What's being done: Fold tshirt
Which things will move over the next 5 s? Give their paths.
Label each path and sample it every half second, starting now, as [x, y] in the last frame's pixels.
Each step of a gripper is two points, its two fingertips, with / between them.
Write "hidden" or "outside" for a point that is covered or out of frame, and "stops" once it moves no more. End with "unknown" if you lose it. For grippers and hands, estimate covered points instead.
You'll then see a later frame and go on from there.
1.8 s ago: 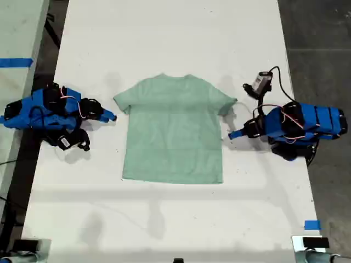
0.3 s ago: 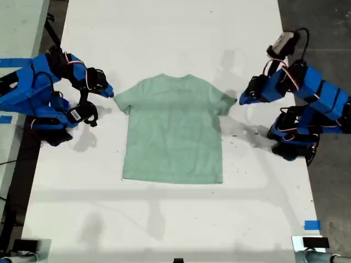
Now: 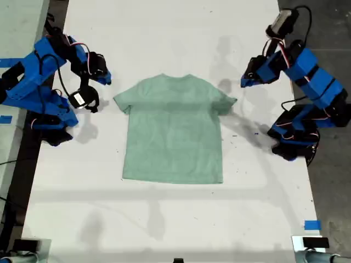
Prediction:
mint green t-shirt: [174, 129] [174, 129] [174, 129] [174, 129] [183, 128] [182, 128] [177, 130] stops
left gripper: [110, 83]/[107, 84] [110, 81]/[106, 82] [111, 82]/[107, 83] [112, 82]/[109, 83] [112, 82]/[109, 83] [114, 82]/[109, 83] [114, 83]/[109, 84] [117, 84]/[109, 84] [125, 88]/[115, 87] [133, 91]/[121, 90] [141, 95]/[127, 93]
right gripper: [241, 84]/[242, 87] [231, 79]/[245, 82] [222, 90]/[243, 95] [221, 102]/[240, 104] [236, 99]/[238, 100] [219, 90]/[221, 91] [190, 96]/[192, 97] [170, 98]/[190, 99] [186, 100]/[204, 101] [202, 101]/[218, 103] [218, 102]/[233, 105]

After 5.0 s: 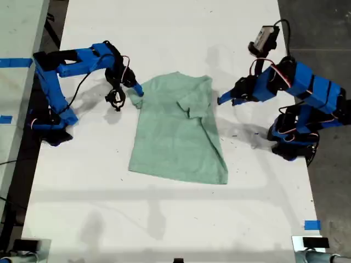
mint green t-shirt: [177, 130] [174, 128] [172, 126] [172, 127] [172, 127] [172, 127] [172, 127] [175, 127] [174, 127] [171, 126] [169, 126]
left gripper: [141, 95]/[127, 93] [148, 91]/[140, 90] [155, 87]/[152, 87] [185, 100]/[168, 98] [149, 101]/[140, 99] [133, 115]/[122, 111] [128, 122]/[117, 119] [126, 122]/[119, 120] [124, 122]/[120, 121] stops
right gripper: [218, 102]/[233, 105] [221, 104]/[234, 106] [223, 106]/[236, 107] [225, 109]/[238, 111] [225, 115]/[237, 116] [219, 128]/[236, 129] [212, 147]/[231, 146] [216, 157]/[225, 157] [210, 154]/[212, 155] [192, 150]/[198, 151] [171, 151]/[190, 150]

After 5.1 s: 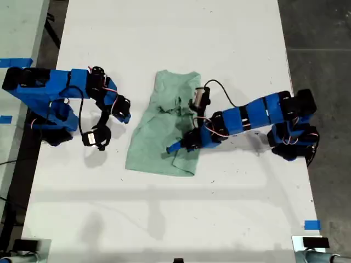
left gripper: [127, 123]/[122, 121] [133, 129]/[123, 126] [143, 145]/[124, 140] [138, 146]/[127, 144] [132, 146]/[129, 145] [157, 147]/[151, 145] [178, 151]/[158, 146] [152, 139]/[130, 135] [128, 140]/[106, 140] [157, 157]/[135, 152] [161, 161]/[142, 158]
right gripper: [167, 151]/[188, 150] [187, 146]/[210, 145] [192, 145]/[214, 144] [194, 145]/[215, 145] [196, 146]/[217, 146] [201, 145]/[221, 146] [204, 147]/[223, 147] [212, 146]/[230, 148] [222, 148]/[240, 150] [195, 159]/[215, 159] [173, 168]/[192, 166]

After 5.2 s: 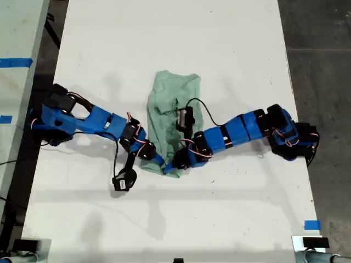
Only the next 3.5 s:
mint green t-shirt: [173, 124] [172, 123] [173, 131] [173, 131] [175, 123] [176, 113] stops
left gripper: [163, 163]/[145, 161] [152, 161]/[149, 161] [156, 169]/[154, 169] [154, 157]/[152, 158] [159, 132]/[155, 132] [164, 103]/[160, 102] [142, 111]/[138, 111] [119, 118]/[117, 120]
right gripper: [163, 172]/[183, 169] [177, 169]/[179, 169] [186, 178]/[189, 178] [193, 162]/[196, 163] [195, 136]/[198, 138] [195, 109]/[199, 111] [211, 122]/[217, 124] [228, 134]/[234, 138]

